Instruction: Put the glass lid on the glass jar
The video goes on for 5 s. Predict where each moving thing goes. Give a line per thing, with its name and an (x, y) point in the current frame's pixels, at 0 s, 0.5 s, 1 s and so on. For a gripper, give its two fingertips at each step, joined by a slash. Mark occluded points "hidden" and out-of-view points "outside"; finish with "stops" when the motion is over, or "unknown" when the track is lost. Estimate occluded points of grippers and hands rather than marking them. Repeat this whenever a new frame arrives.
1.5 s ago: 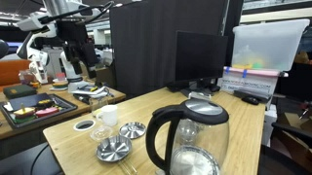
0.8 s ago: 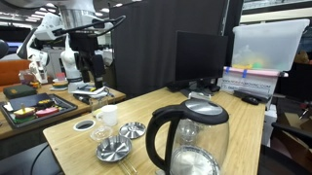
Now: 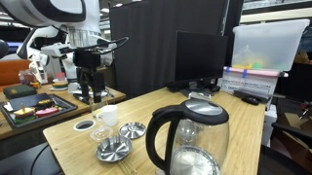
gripper: (98, 102)/(87, 96) (98, 112)/(86, 107) (100, 119)/(88, 114) (100, 120)/(88, 115) (100, 125)/(90, 118) (105, 128)/(95, 121) (105, 131)/(96, 123) (105, 132)/(96, 125) (104, 134)/(96, 128) (103, 131)/(99, 129) (101, 134)/(98, 131)

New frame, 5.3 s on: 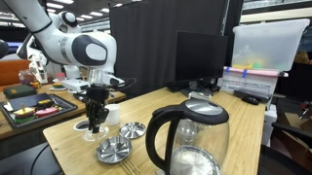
glass lid: (96, 133) (91, 109) (87, 93) (86, 90) (86, 88) (88, 88) (95, 93) (98, 96) stops
gripper: (96, 132)/(93, 130) (93, 107)/(89, 105) (88, 87)/(83, 87) (89, 87)/(83, 87) (88, 85)/(83, 85) (88, 84)/(83, 84) (100, 90)/(95, 90) (101, 94)/(96, 95) (99, 94)/(94, 94) (99, 94)/(94, 94) (100, 96)/(95, 96)

